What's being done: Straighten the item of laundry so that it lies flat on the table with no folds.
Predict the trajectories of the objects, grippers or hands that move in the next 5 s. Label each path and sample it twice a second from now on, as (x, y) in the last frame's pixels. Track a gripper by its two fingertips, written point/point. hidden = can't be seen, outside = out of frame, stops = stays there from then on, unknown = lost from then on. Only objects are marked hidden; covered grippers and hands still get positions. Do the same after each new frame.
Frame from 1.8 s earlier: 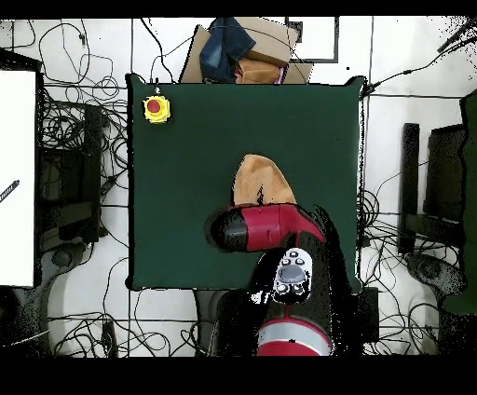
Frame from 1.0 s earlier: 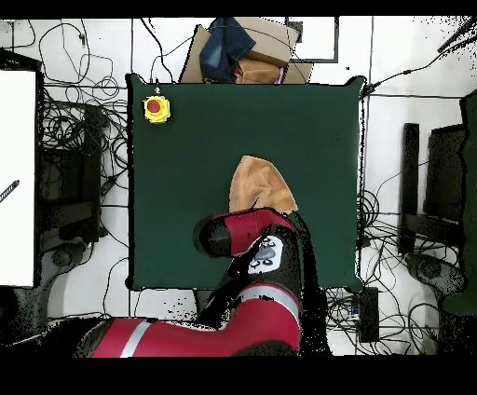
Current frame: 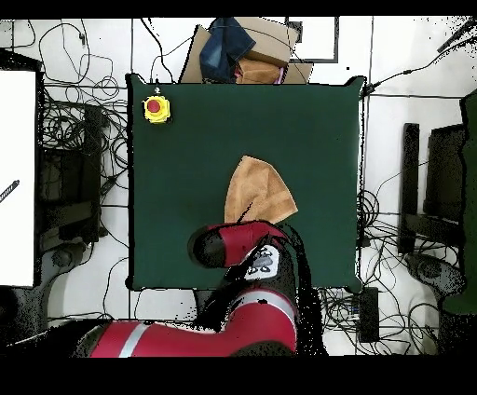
tan towel: (255, 203) (240, 214) (236, 219) (236, 220) (236, 220) (235, 218) (234, 213) (235, 208) (236, 199) (238, 189) (235, 186)
gripper: (241, 231)/(241, 231) (229, 239)/(229, 239) (228, 246)/(228, 246) (226, 237)/(226, 237) (225, 232)/(225, 232) (224, 223)/(224, 223) (236, 221)/(236, 221) (242, 218)/(242, 218) (239, 205)/(239, 205) (236, 195)/(236, 195) (233, 196)/(233, 196)

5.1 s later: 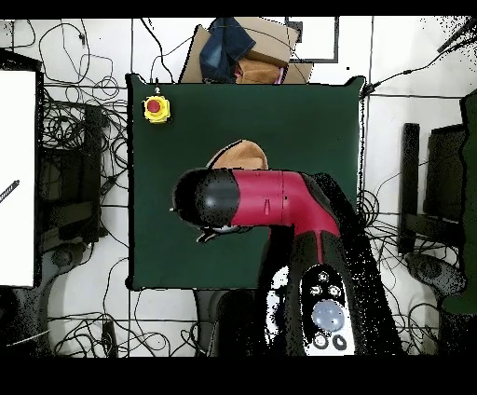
tan towel: (234, 186) (234, 190) (224, 200) (218, 209) (219, 210) (220, 212) (222, 213) (221, 222) stops
gripper: (233, 197)/(233, 197) (231, 201)/(231, 201) (219, 211)/(219, 211) (217, 219)/(217, 219) (220, 220)/(226, 218) (224, 222)/(239, 219) (232, 223)/(247, 221) (235, 216)/(252, 215) (237, 195)/(254, 194) (241, 169)/(257, 168) (252, 147)/(266, 146)

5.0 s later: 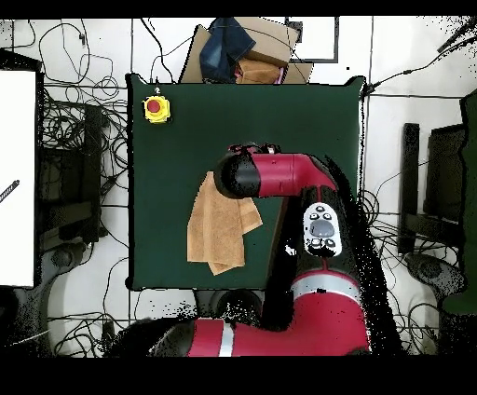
gripper: (252, 147)/(266, 146) (254, 153)/(268, 152) (254, 154)/(268, 154) (257, 163)/(271, 163) (264, 177)/(277, 177) (259, 197)/(272, 194) (244, 205)/(256, 201) (241, 200)/(253, 196) (242, 206)/(253, 202) (244, 211)/(255, 207) (250, 205)/(261, 201)

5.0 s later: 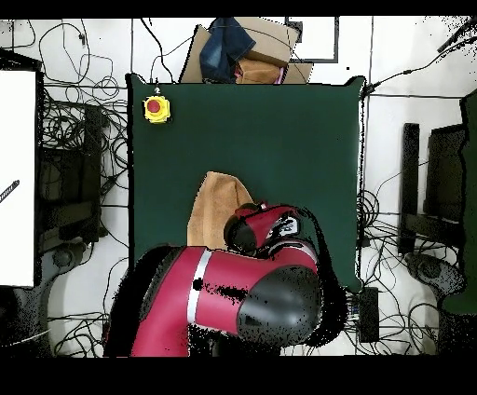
gripper: (250, 205)/(261, 201) (255, 204)/(266, 199) (255, 203)/(266, 199) (255, 203)/(266, 199) (256, 206)/(267, 202) (255, 207)/(266, 202) (253, 209)/(264, 205) (254, 217)/(264, 212) stops

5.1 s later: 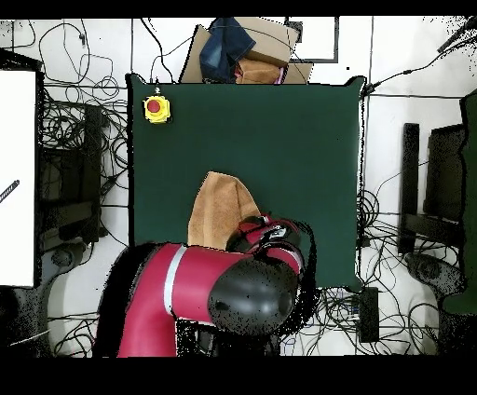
gripper: (254, 217)/(265, 213) (256, 216)/(256, 216) (256, 216)/(256, 216) (256, 216)/(256, 216) (256, 216)/(256, 216) (256, 216)/(256, 216) (258, 216)/(258, 216) (281, 222)/(281, 222) (302, 219)/(302, 219) (295, 212)/(295, 212) (288, 204)/(300, 199)

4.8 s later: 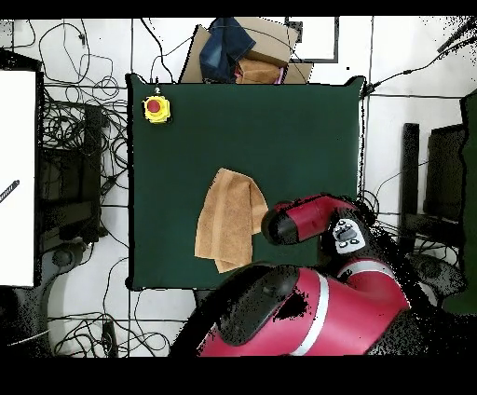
gripper: (290, 204)/(294, 202) (291, 202)/(303, 197) (293, 201)/(305, 197) (292, 187)/(304, 183) (290, 179)/(302, 174) (282, 172)/(293, 166) (278, 170)/(289, 163) (282, 171)/(294, 166) (276, 170)/(289, 166) (248, 168)/(260, 163) (237, 178)/(249, 173)

